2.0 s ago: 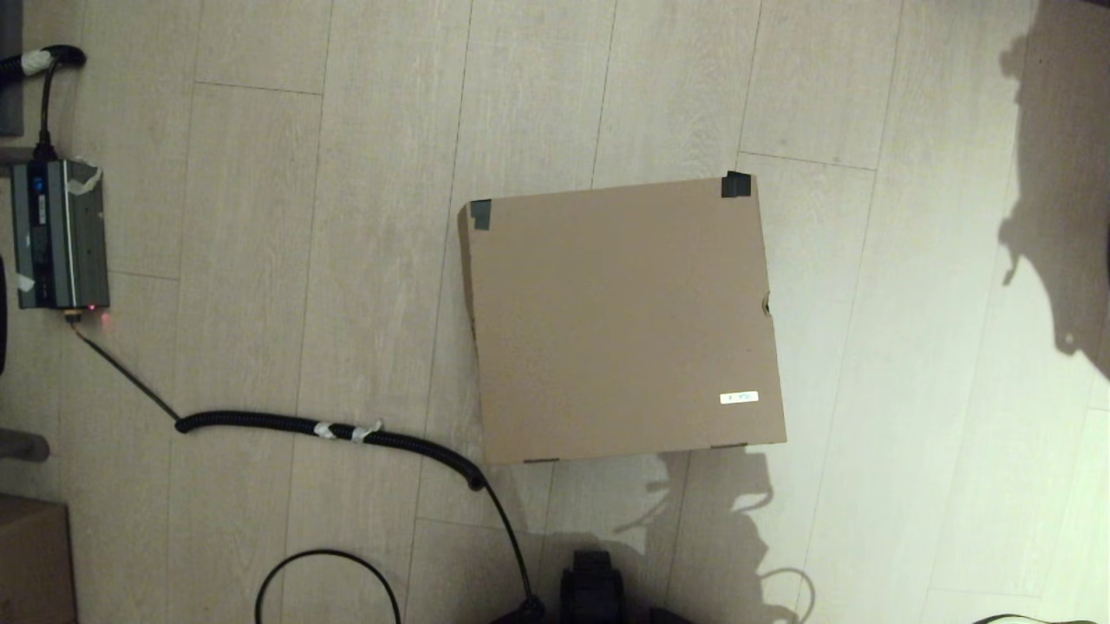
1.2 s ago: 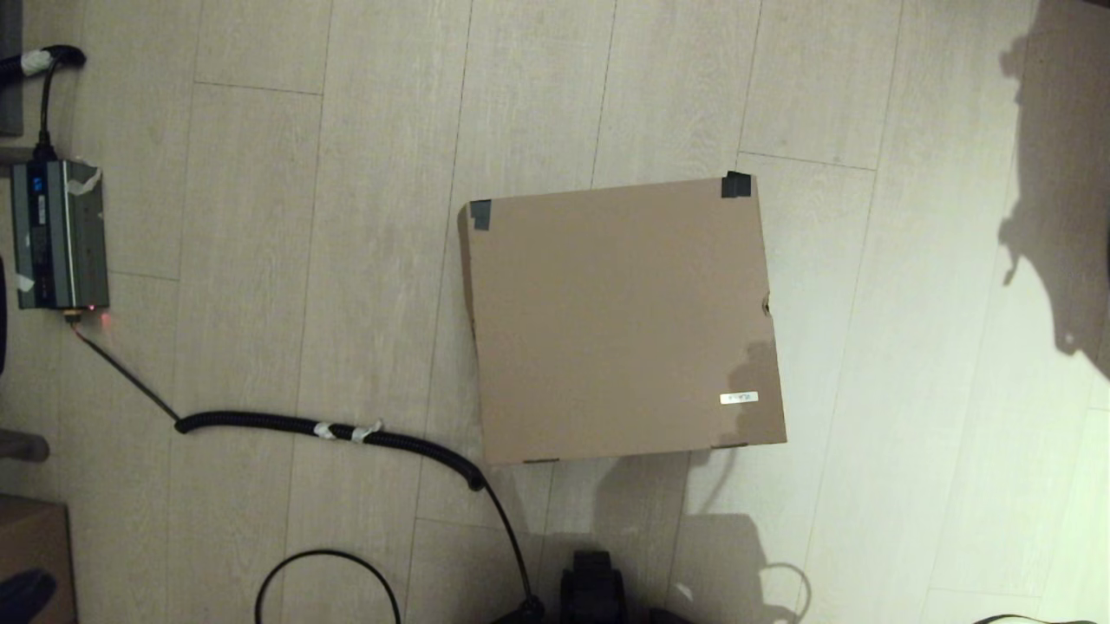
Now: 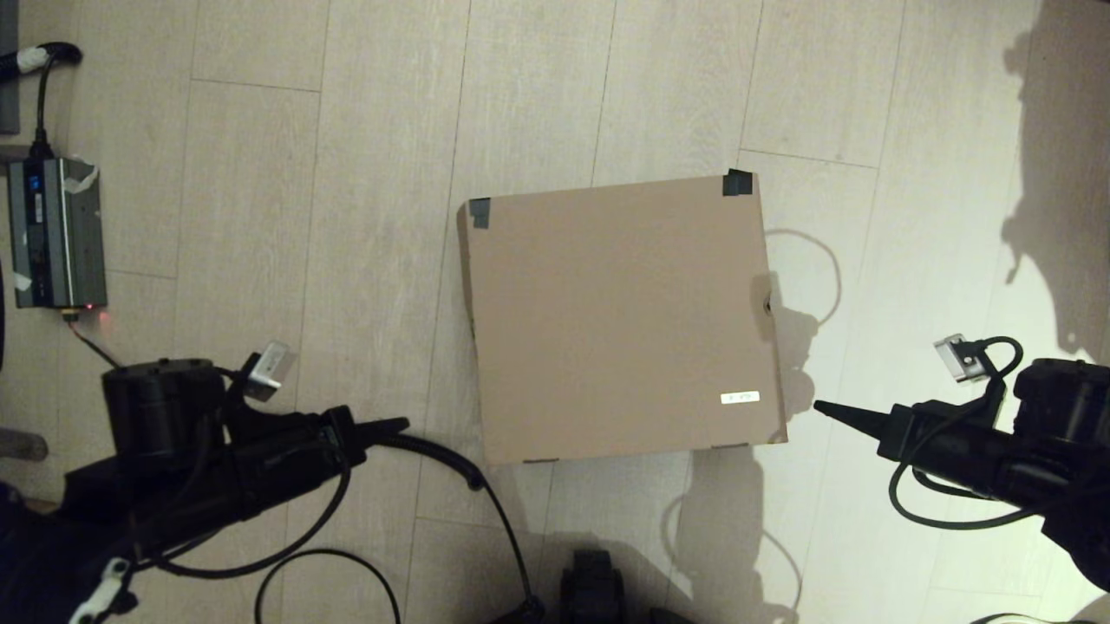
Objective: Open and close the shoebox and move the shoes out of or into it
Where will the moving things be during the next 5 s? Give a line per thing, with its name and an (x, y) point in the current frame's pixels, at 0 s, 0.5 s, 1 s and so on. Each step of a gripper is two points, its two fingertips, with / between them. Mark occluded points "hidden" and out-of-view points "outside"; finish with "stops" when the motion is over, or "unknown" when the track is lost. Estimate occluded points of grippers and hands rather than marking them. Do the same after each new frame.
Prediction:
brown cardboard shoebox: (623, 319) (623, 319) (623, 319) (623, 319) (623, 319) (623, 317) (628, 321) (632, 322) (633, 309) (634, 296) (635, 280)
robot's left gripper: (390, 438)/(392, 437) (432, 425)/(433, 425) (451, 417)/(453, 416) (465, 418)/(467, 417) (467, 426)/(468, 426) (459, 422)/(461, 422) (451, 411)/(453, 411) (450, 398)/(452, 398) (443, 382)/(445, 382) (440, 362)/(442, 362) (432, 335)/(434, 334)
robot's right gripper: (820, 409)/(821, 409) (800, 414)/(801, 414) (772, 411)/(774, 412) (754, 412)/(755, 413) (755, 406)/(757, 406) (756, 395)/(757, 395) (771, 381)/(772, 381) (782, 357)/(783, 357) (781, 321)/(781, 321) (789, 299)/(790, 299) (795, 258)/(796, 259)

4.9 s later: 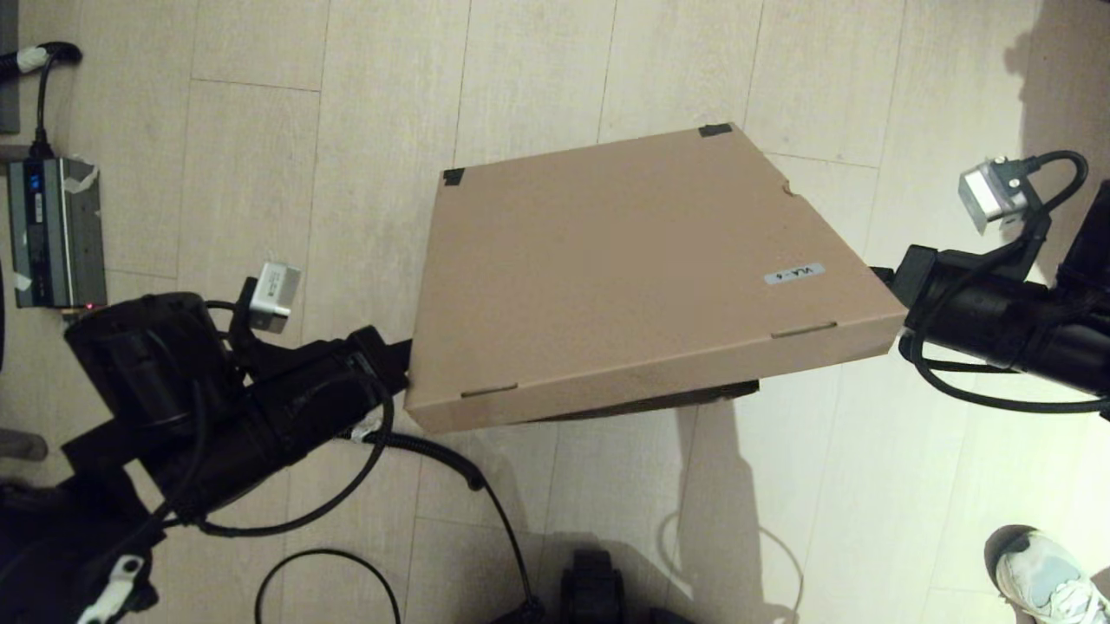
brown cardboard shoebox: (635, 286) (636, 262) (636, 239) (632, 223) (629, 214) (617, 189) (597, 167) (592, 165) (588, 177) (586, 194) (578, 213)
white sneaker: hidden hidden (555, 262) (555, 256) (555, 255) (555, 255) (555, 255) (555, 255) (555, 256) (561, 268) (579, 296)
robot's left gripper: (435, 347)/(436, 346) (421, 299)/(422, 298) (423, 261)/(424, 260) (402, 248)/(404, 246) (345, 227)/(346, 225) (299, 257)/(299, 255) (352, 281)/(352, 279) (416, 143)/(417, 140) (402, 96)/(403, 94) (413, 204)/(415, 202) (377, 185)/(379, 183)
robot's right gripper: (794, 270)/(795, 271) (804, 227)/(805, 229) (811, 203)/(812, 204) (816, 165)/(816, 167) (813, 146)/(813, 148) (793, 111)/(793, 113) (757, 67)/(758, 69) (719, 85)/(720, 87) (728, 117)/(729, 119) (826, 189)/(828, 189) (838, 256)/(840, 256)

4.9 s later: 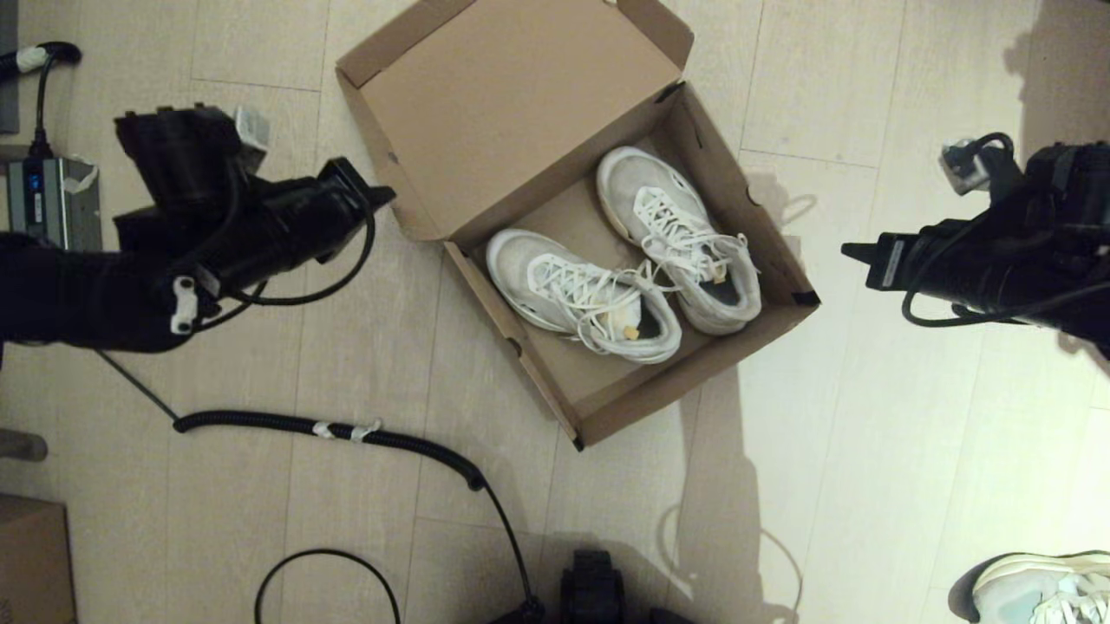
brown cardboard shoebox: (578, 213) (578, 213) (578, 213) (574, 211) (585, 204) (601, 197) (602, 196) (603, 195) (608, 193) (615, 191) (619, 192)
white sneaker: (579, 296) (579, 296) (579, 296) (575, 297) (565, 289) (560, 281) stops
white sneaker: (680, 239) (680, 239) (680, 239) (677, 244) (673, 257) (671, 267) (671, 270) (671, 273) (672, 275) stops
robot's left gripper: (384, 203)/(386, 201) (361, 244)/(363, 243) (388, 342)/(390, 341) (444, 324)/(446, 323) (455, 280)/(456, 279) (449, 230)/(451, 229) (456, 232)/(457, 231) (444, 214)/(445, 213) (447, 194)/(449, 193) (467, 180)/(469, 179) (438, 189)/(439, 188)
robot's right gripper: (845, 249)/(847, 249) (814, 274)/(816, 274) (797, 260)/(799, 260) (780, 269)/(782, 269) (771, 310)/(773, 310) (760, 342)/(762, 341) (759, 378)/(762, 377) (766, 387)/(767, 386) (775, 356)/(777, 356) (746, 375)/(748, 374) (779, 369)/(782, 369)

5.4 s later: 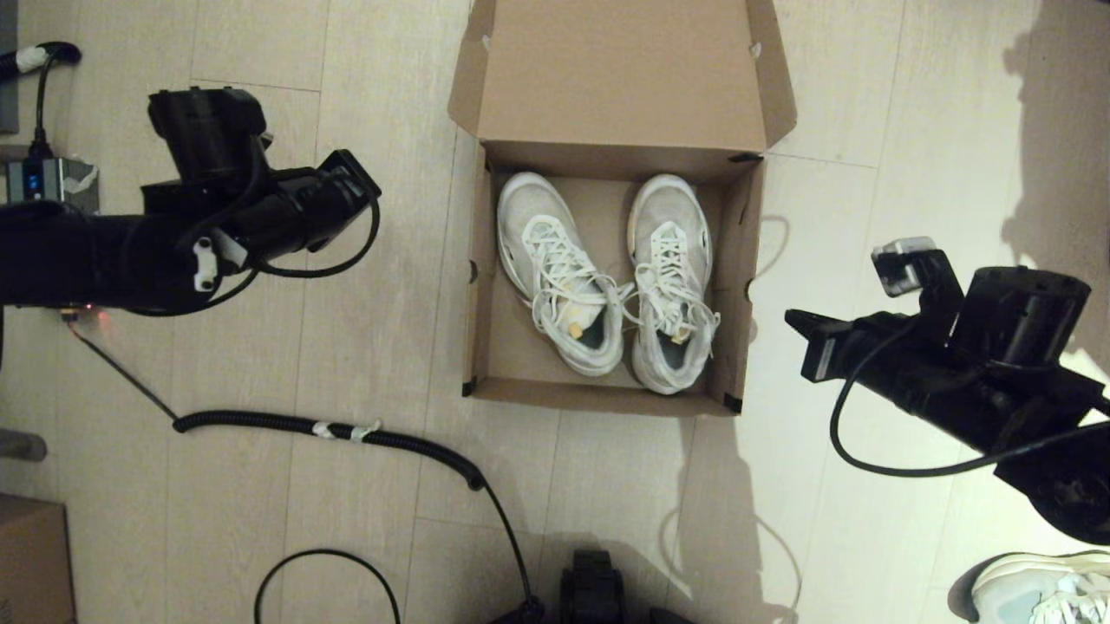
robot's left gripper: (368, 198)/(370, 196) (327, 243)/(329, 241) (294, 264)/(296, 262) (323, 259)/(325, 258) (312, 285)/(314, 284) (291, 302)/(293, 301) (257, 298)/(259, 297) (249, 299)/(251, 298) (238, 287)/(241, 286) (233, 290)/(235, 289) (224, 289)/(227, 287)
robot's right gripper: (787, 316)/(790, 315) (668, 282)/(670, 282) (638, 304)/(641, 304) (619, 318)/(622, 317) (653, 305)/(656, 304) (686, 298)/(692, 298) (652, 283)/(705, 281) (611, 323)/(685, 324) (589, 348)/(665, 345) (569, 347)/(641, 341) (601, 338)/(632, 336)

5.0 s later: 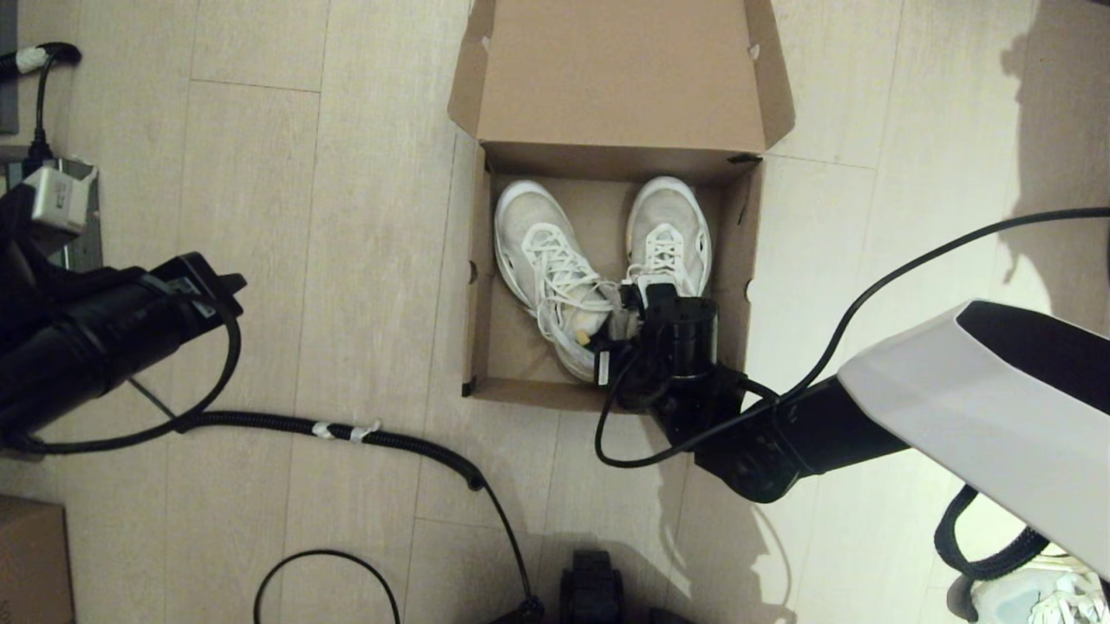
brown cardboard shoebox: (619, 192) (618, 178) (620, 165) (622, 153) (624, 144) stops
white sneaker: (555, 279) (561, 263) (565, 228) (568, 191) (612, 153) (768, 107) (891, 124) (921, 153) (867, 165) (829, 192) (834, 194)
white sneaker: (668, 284) (669, 263) (680, 237) (692, 210) (745, 178) (911, 129) (1030, 152) (1047, 186) (975, 196) (905, 234) (893, 236)
robot's left gripper: (224, 289)/(227, 287) (211, 286)/(214, 285) (199, 279)/(202, 278) (177, 270)/(180, 269) (157, 262)/(160, 260) (154, 267)/(157, 265) (165, 286)/(168, 284) (167, 296)/(169, 295) (166, 297)/(169, 296) (170, 292)/(172, 290) (159, 307)/(162, 306)
robot's right gripper: (601, 338)/(632, 336) (622, 314)/(644, 312) (626, 307)/(647, 306) (641, 263)/(665, 263) (663, 213)/(689, 217) (856, 148)/(884, 152) (1003, 151)/(1033, 157) (990, 223)/(1017, 229) (924, 220)/(946, 226) (875, 232)/(935, 244) (796, 209)/(854, 218)

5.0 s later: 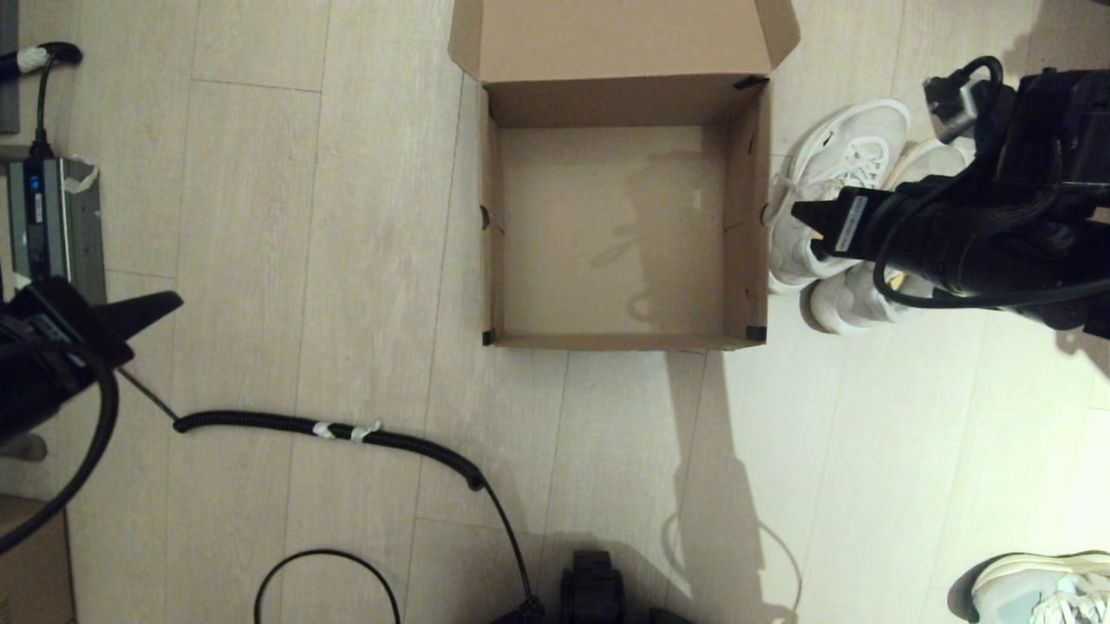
robot's left gripper: (159, 307)/(162, 306) (157, 311)/(160, 310) (157, 316)/(159, 315) (151, 329)/(154, 327) (144, 328)/(147, 327) (260, 331)/(262, 329) (337, 333)/(339, 332) (321, 339)/(323, 338) (312, 350)/(314, 349) (302, 354)/(305, 353) (297, 358)/(299, 356)
robot's right gripper: (796, 209)/(854, 218) (752, 274)/(755, 274) (719, 328)/(722, 328) (697, 370)/(699, 370) (709, 350)/(711, 350) (805, 303)/(808, 304) (905, 303)/(931, 306) (833, 269)/(894, 283) (831, 260)/(903, 282) (850, 248)/(928, 283) (831, 243)/(891, 293)

